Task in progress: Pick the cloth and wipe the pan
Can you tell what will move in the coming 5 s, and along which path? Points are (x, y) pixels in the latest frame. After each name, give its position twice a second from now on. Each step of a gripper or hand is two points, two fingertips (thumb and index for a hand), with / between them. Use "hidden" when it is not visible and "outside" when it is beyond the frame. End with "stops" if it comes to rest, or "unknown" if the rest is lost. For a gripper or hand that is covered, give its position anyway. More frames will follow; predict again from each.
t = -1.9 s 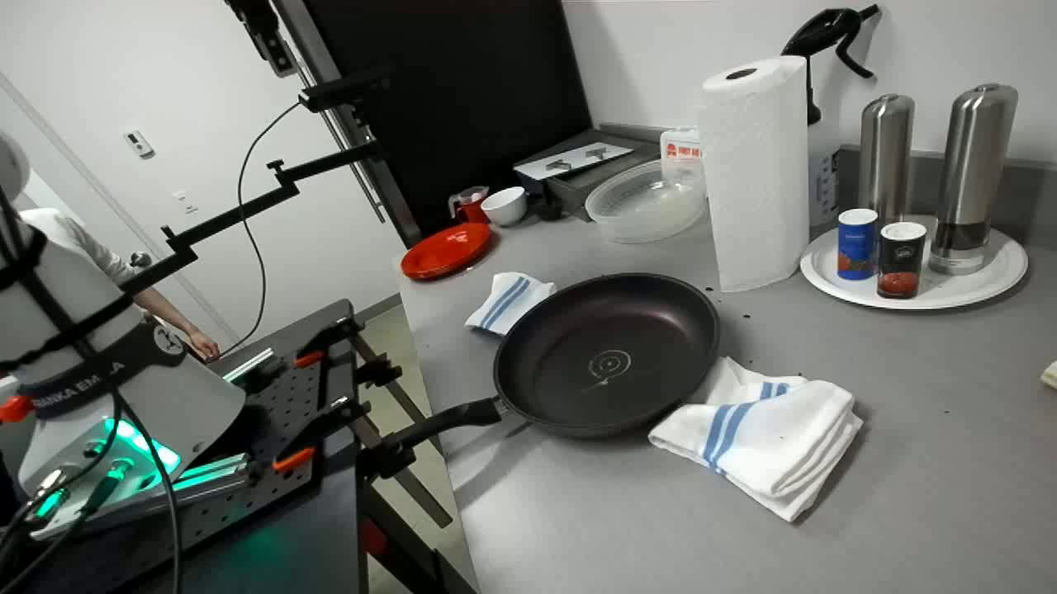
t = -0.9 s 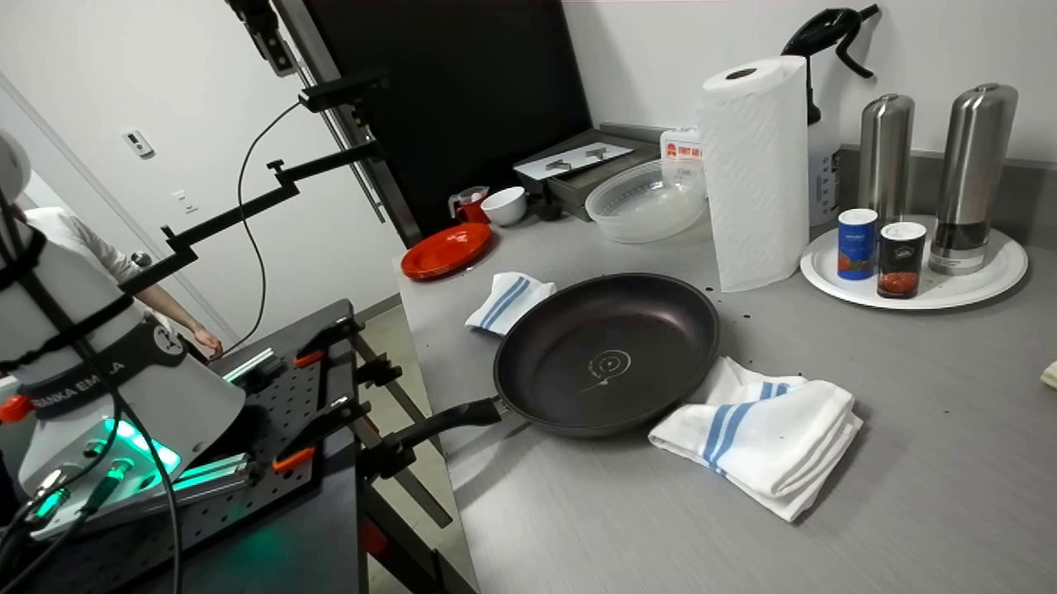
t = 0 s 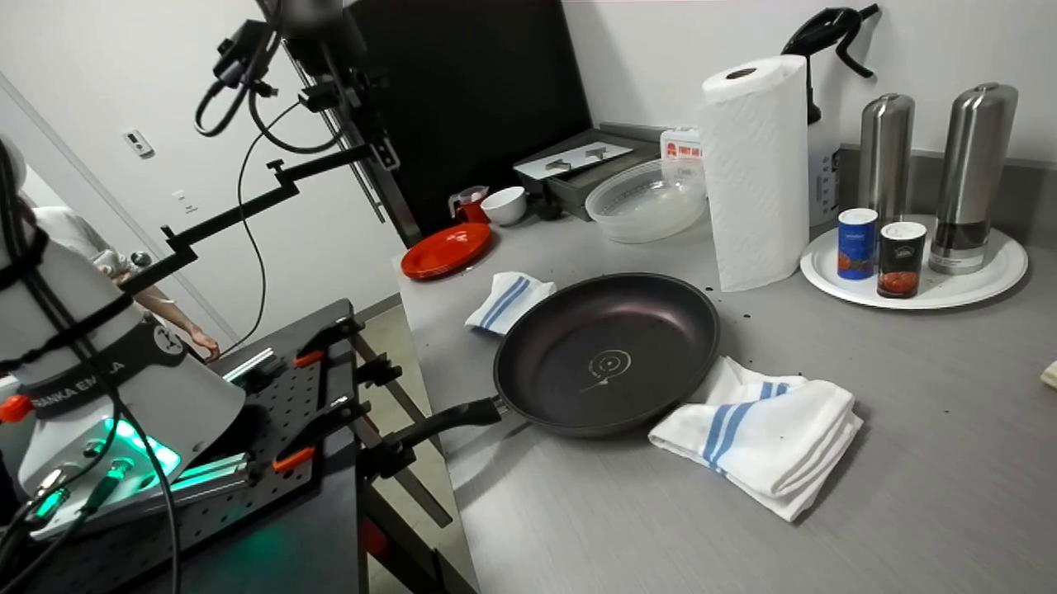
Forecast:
human hand on the left: outside outside (174, 283)/(197, 276) (195, 301)/(219, 294) (202, 309)/(224, 302) (204, 308)/(225, 307) (207, 308)/(225, 311) (209, 309)/(225, 314) (211, 310)/(227, 317) (213, 312)/(228, 320) (219, 314)/(235, 322)
gripper: (396, 166)/(386, 142) (426, 212)/(418, 190) (447, 240)/(439, 220) (477, 257)/(472, 236) (498, 285)/(496, 262) (500, 292)/(498, 270) (500, 289)/(491, 267) (509, 293)/(492, 272) (514, 291)/(490, 273) (514, 294)/(486, 278) (518, 304)/(488, 291)

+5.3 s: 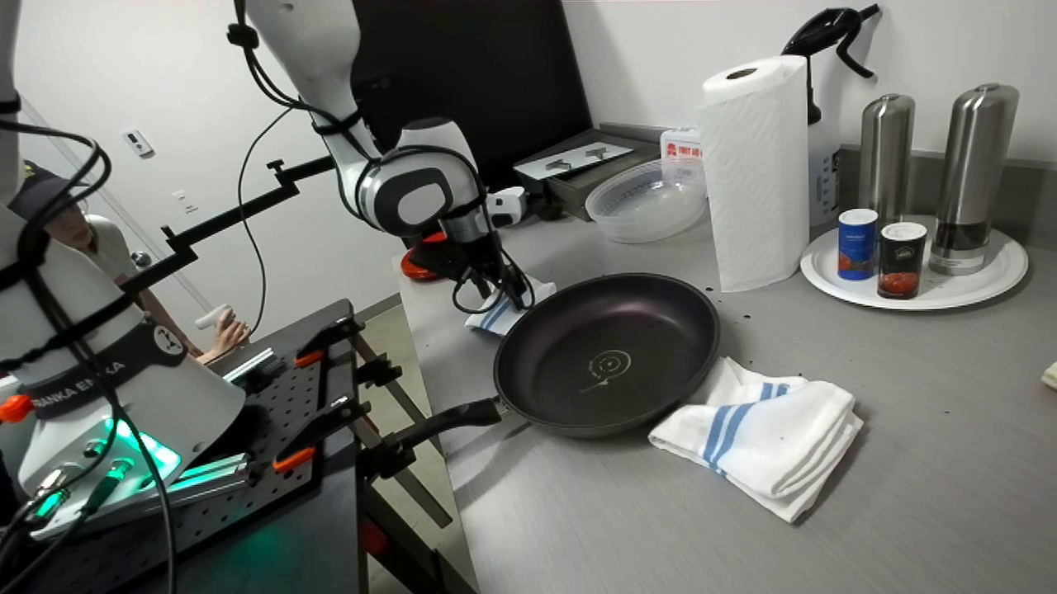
small white cloth with blue stripes: (510, 305) (510, 307) (511, 309) (513, 308) (514, 307) (516, 306) (520, 302) (535, 273) (528, 230) (541, 202) (541, 190)
human hand on the left: (223, 315)/(240, 323) (228, 318)/(244, 326) (227, 321)/(244, 329) (221, 319)/(237, 326) (215, 315)/(230, 321) (199, 311)/(214, 318) (164, 304)/(178, 312) outside outside outside outside
human hand on the right: outside outside outside outside outside outside (195, 358)/(207, 363) (199, 358)/(210, 363) (201, 357)/(213, 360) (212, 352)/(227, 352) (232, 346)/(248, 345)
gripper: (519, 307)/(489, 296) (520, 315)/(490, 304) (516, 315)/(501, 309) (512, 311)/(507, 309) (516, 312)/(506, 308) (515, 310)/(511, 309) (516, 307)/(513, 305) (534, 267)/(531, 265) (522, 215)/(519, 213) (537, 193)/(534, 190) (538, 183)/(535, 181)

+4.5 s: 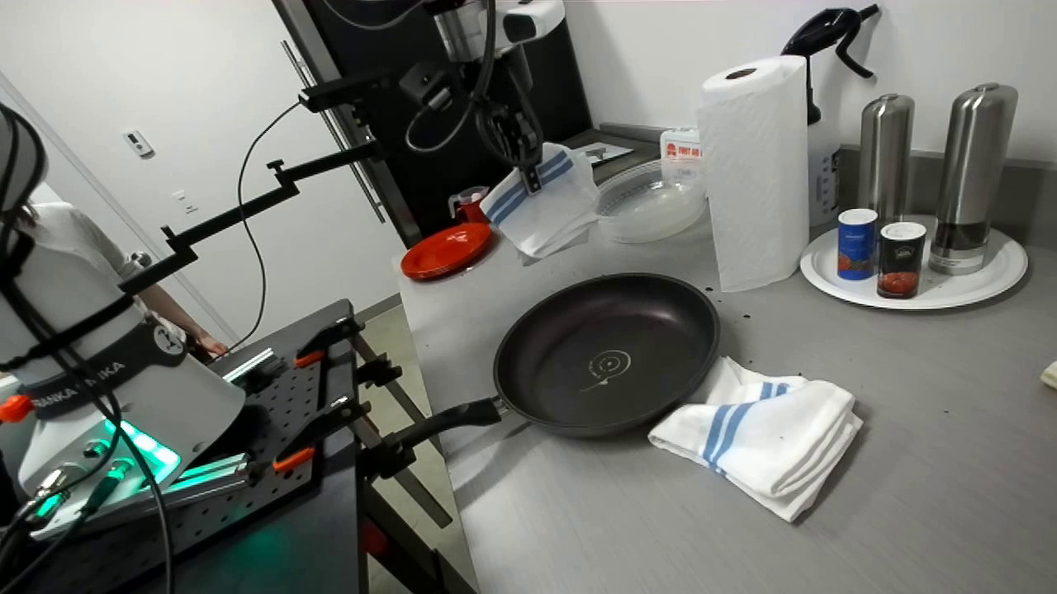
small white cloth with blue stripes: (542, 200) (541, 189) (541, 186) (543, 195) (552, 214) (564, 237) (573, 261) (573, 285) (569, 300) (571, 312) (570, 326)
human hand on the right: (213, 351)/(228, 351) (234, 345)/(250, 344) (244, 343)/(261, 341) (241, 344)/(257, 343) stops
gripper: (538, 192)/(535, 190) (537, 182)/(535, 180) (534, 173)/(531, 171) (540, 184)/(537, 182) (545, 208)/(542, 205) (562, 227)/(559, 224) (569, 250)/(567, 247) (568, 277)/(566, 273) (563, 288)/(561, 284) (566, 301)/(565, 297) (563, 320)/(562, 315)

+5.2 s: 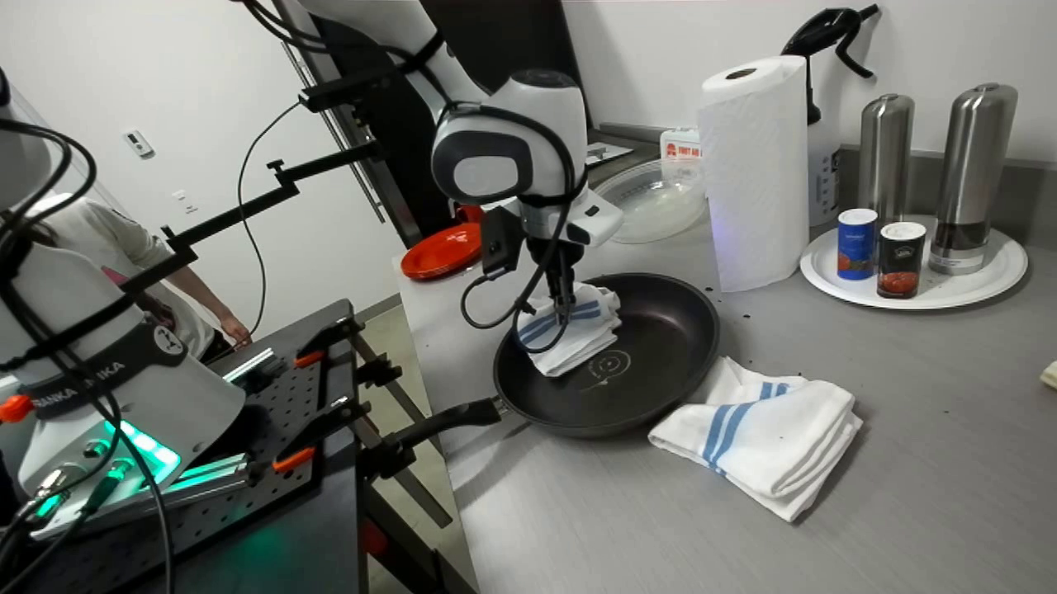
small white cloth with blue stripes: (570, 328) (574, 333) (614, 344) (656, 356) (684, 338) (701, 293) (621, 234) (544, 187) (522, 210) (517, 242) (521, 267)
large white towel with blue stripes: (763, 434) (763, 434) (769, 438) (776, 443) (783, 448) stops
human hand on the left: outside outside outside outside outside outside outside (132, 285)/(152, 287) (156, 289)/(174, 286) (175, 294)/(195, 295) (190, 298)/(211, 302)
gripper: (564, 323)/(563, 319) (570, 333)/(568, 329) (606, 344)/(604, 341) (658, 363)/(655, 359) (689, 359)/(686, 356) (695, 287)/(691, 285) (621, 194)/(618, 192) (543, 183)/(540, 180) (515, 206)/(513, 203) (510, 239)/(507, 237) (520, 261)/(516, 259)

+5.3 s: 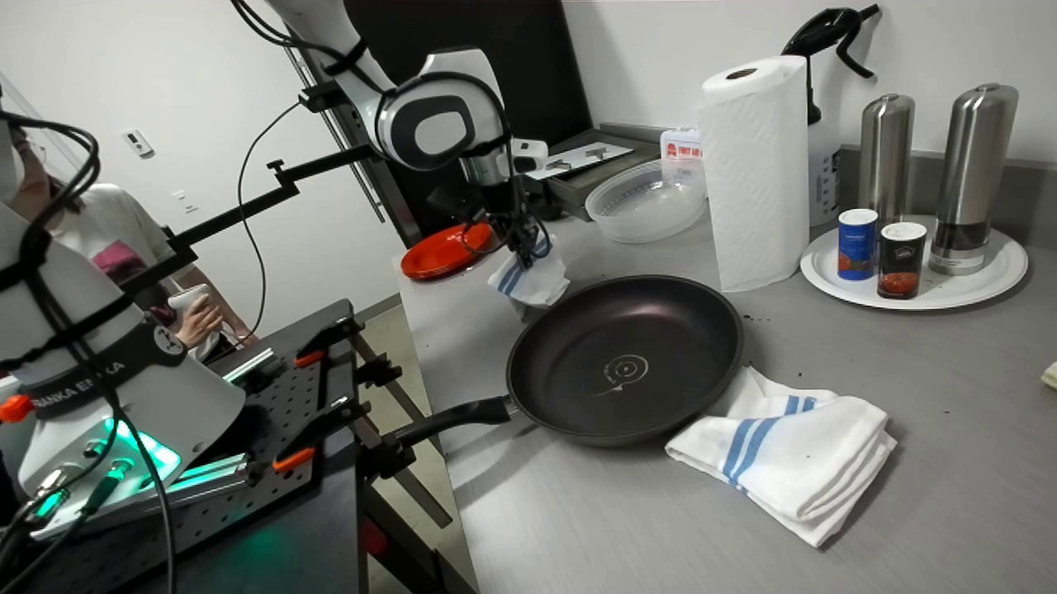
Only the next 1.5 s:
human hand on the left: (195, 300)/(215, 305) (201, 299)/(221, 305) (181, 289)/(203, 291) (160, 280)/(183, 275)
gripper: (528, 267)/(525, 265) (525, 278)/(521, 277) (525, 281)/(514, 276) (510, 274)/(487, 261)

